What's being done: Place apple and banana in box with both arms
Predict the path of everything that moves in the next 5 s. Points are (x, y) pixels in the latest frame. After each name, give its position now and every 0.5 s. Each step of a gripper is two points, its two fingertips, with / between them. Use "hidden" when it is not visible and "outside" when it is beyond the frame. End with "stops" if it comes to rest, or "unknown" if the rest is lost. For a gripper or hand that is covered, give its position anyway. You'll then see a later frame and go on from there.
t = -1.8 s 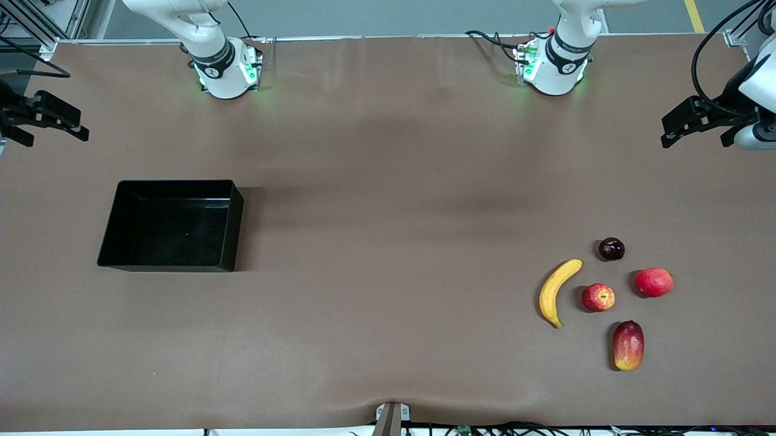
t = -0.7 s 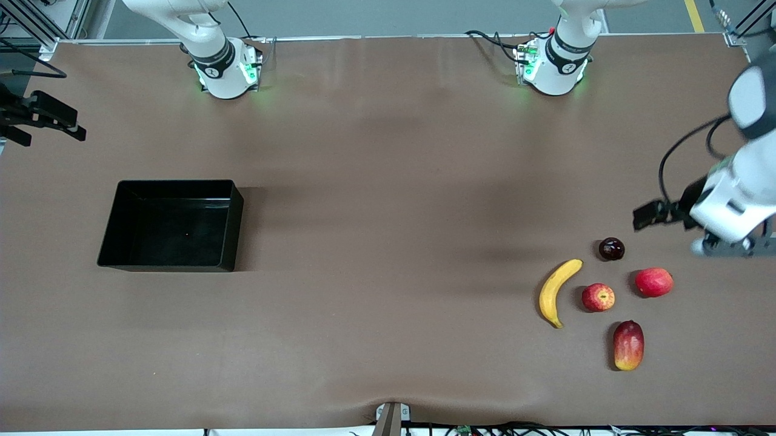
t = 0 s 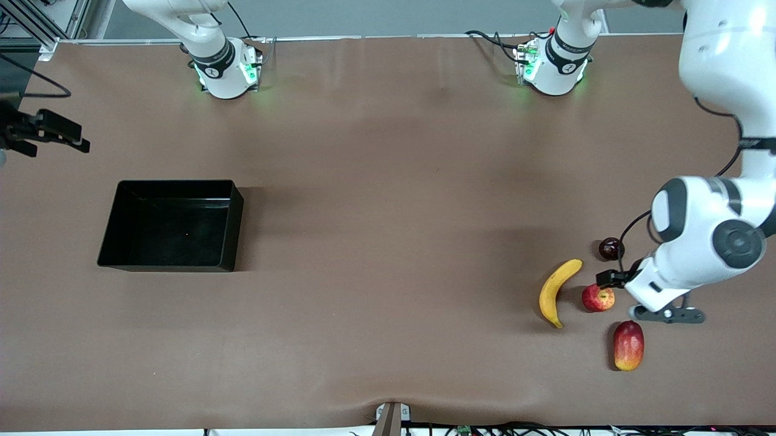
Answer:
black box: (172, 225) (172, 225) (172, 225) (172, 225) (172, 225) (172, 225) (211, 220) (252, 214) (317, 212) (391, 212) (424, 222)
red-yellow apple: (598, 297) (598, 297) (598, 297) (606, 296) (616, 272) (626, 242) (627, 235) (628, 229) (627, 227) (626, 227) (620, 228)
robot's left gripper: (601, 287)/(640, 289) (585, 298)/(621, 302) (585, 300)/(615, 303) (593, 300)/(616, 302) (616, 276)/(644, 278) (616, 245)/(645, 246) (613, 234)/(641, 235) (615, 232)/(643, 233) (614, 231)/(641, 232) (612, 231)/(640, 232) (608, 231)/(635, 232)
robot's right gripper: (37, 152)/(87, 149) (39, 168)/(85, 166) (55, 216)/(93, 212) (84, 219)/(117, 218) (102, 215)/(127, 213) (120, 211)/(123, 211) (124, 203)/(126, 203) (174, 199)/(175, 199) (258, 196)/(259, 196) (331, 201)/(332, 201) (364, 209)/(366, 209)

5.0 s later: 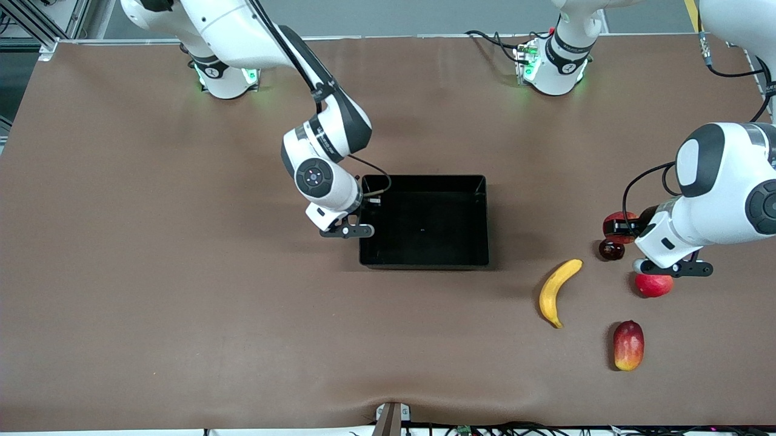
red-yellow apple: (621, 228) (614, 228) (593, 230) (545, 233) (491, 231) hidden hidden hidden (444, 212) stops
robot's left gripper: (608, 231)/(635, 232) (604, 232)/(631, 231) (582, 235)/(608, 233) (532, 240)/(557, 237) (479, 235)/(504, 233) (440, 222)/(464, 221) (435, 217)/(457, 215) (434, 217)/(456, 214) (434, 224)/(468, 219) (515, 257)/(553, 254) (554, 279)/(590, 288)
robot's right gripper: (364, 209)/(365, 208) (350, 217)/(369, 217) (264, 220)/(302, 226) (158, 212)/(200, 223) (52, 161)/(96, 169) (46, 138)/(91, 143) (16, 150)/(66, 148) (11, 152)/(61, 147) (16, 150)/(67, 145) stops

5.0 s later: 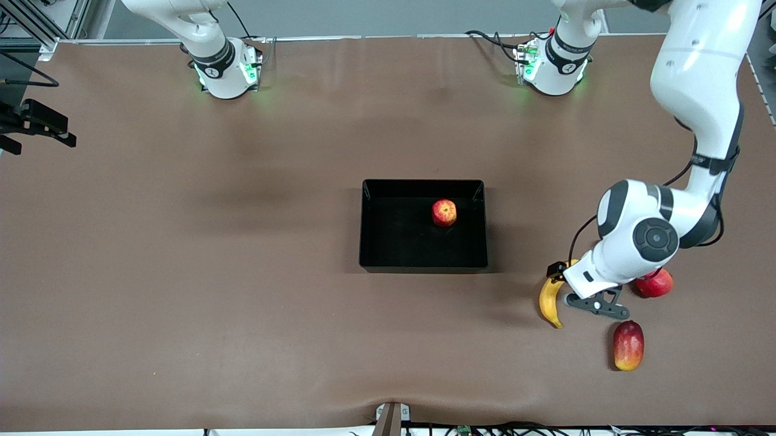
yellow banana: (557, 291) (557, 291) (555, 291) (546, 285) (509, 266) (454, 238) (417, 226) (405, 226) stops
robot's left gripper: (554, 281)/(589, 290) (542, 285)/(574, 295) (541, 286)/(557, 292) (536, 286)/(548, 292) (489, 263)/(504, 266) (434, 241)/(449, 241) (397, 227)/(411, 227) (387, 227)/(399, 227) (387, 233)/(399, 233) (383, 237)/(405, 237) (407, 248)/(445, 244)

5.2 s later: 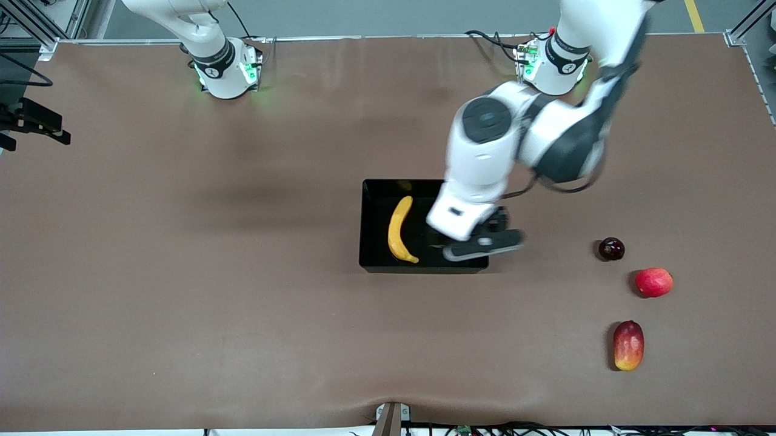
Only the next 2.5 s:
robot's left gripper: (443, 249)/(484, 242) (534, 251)/(577, 237) (611, 231)/(659, 219) (625, 201)/(676, 193) (630, 156)/(680, 153) (641, 140)/(691, 136)

